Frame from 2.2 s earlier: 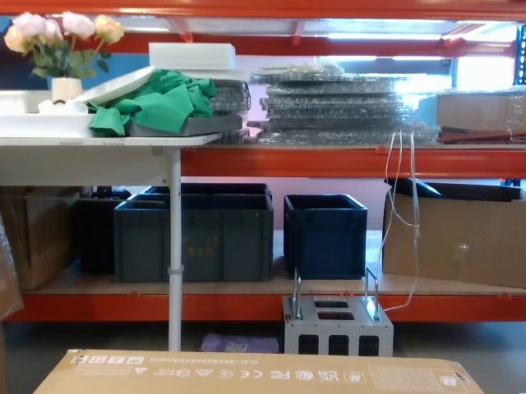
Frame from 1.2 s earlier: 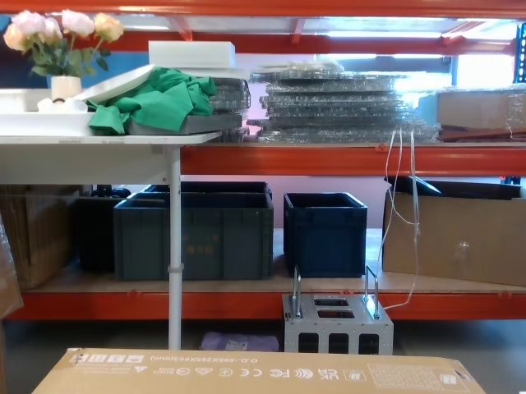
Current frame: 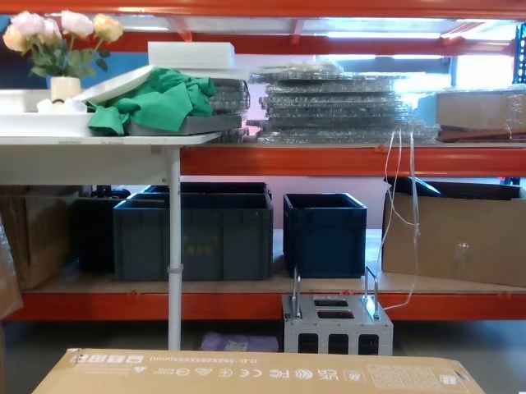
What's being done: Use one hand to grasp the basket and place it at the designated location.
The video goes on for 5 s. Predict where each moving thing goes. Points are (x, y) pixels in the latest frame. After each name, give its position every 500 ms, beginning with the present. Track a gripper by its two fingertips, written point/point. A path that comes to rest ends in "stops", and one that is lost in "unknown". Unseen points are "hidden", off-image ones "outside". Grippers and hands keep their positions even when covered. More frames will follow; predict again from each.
clear plastic basket with red-brown handle: hidden hidden (523, 283) (513, 290) (501, 295) (489, 303) (475, 319) (460, 326) (442, 330) (425, 331) (408, 339)
black two-finger gripper: outside outside outside outside outside outside outside outside outside (508, 343)/(513, 351) (469, 360)/(474, 369)

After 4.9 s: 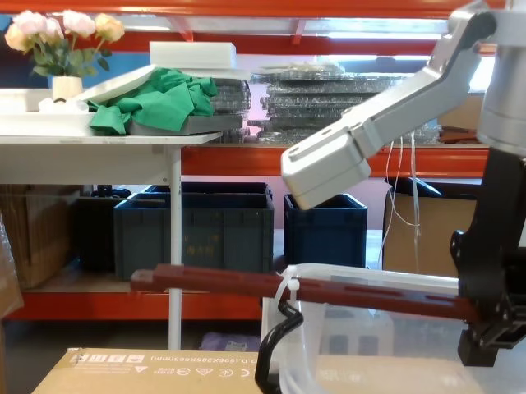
clear plastic basket with red-brown handle: (411, 337) (398, 348) (394, 363) (391, 376) (390, 377) (390, 378) (391, 378) (391, 376) (391, 372) stops
black two-finger gripper: (473, 355)/(478, 363) (454, 381)/(459, 389) (452, 392)/(458, 392) (447, 392)/(453, 392) (445, 392)/(451, 392) (444, 392)/(450, 392) (441, 392)/(457, 392) (433, 392)/(467, 392) (434, 362)/(465, 392) (437, 317)/(462, 381) (451, 262)/(474, 324)

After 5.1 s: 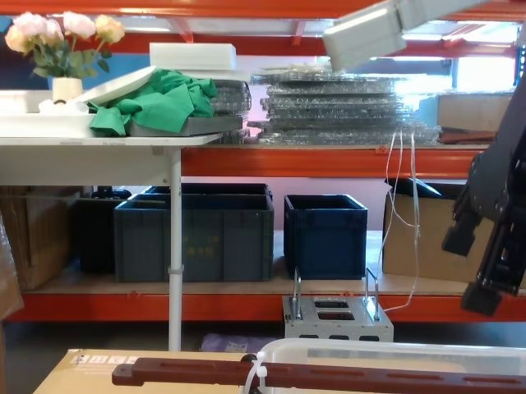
black two-finger gripper: (455, 251)/(478, 311) (458, 238)/(480, 295) (454, 265)/(479, 328) (451, 291)/(478, 362) (446, 315)/(476, 386) (436, 333)/(469, 392) (428, 351)/(463, 392) (440, 373)/(475, 392) (452, 390)/(482, 392) (456, 392)/(466, 392) (453, 392)/(460, 392)

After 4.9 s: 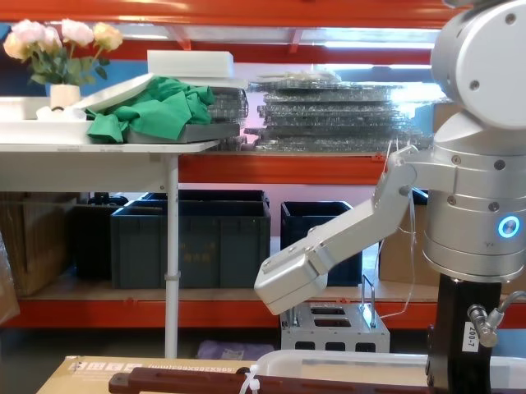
clear plastic basket with red-brown handle: (388, 377) (392, 373) (394, 367) (391, 355) (389, 344) (402, 327) (423, 308) (446, 297) (473, 286) (500, 275) (522, 267)
black two-finger gripper: (452, 392)/(459, 392) (459, 392)/(464, 392) (463, 392)/(468, 392) (463, 375)/(467, 379) (463, 357)/(466, 364) (473, 323)/(475, 331) (500, 277)/(502, 284) (524, 260)/(524, 266) outside outside outside

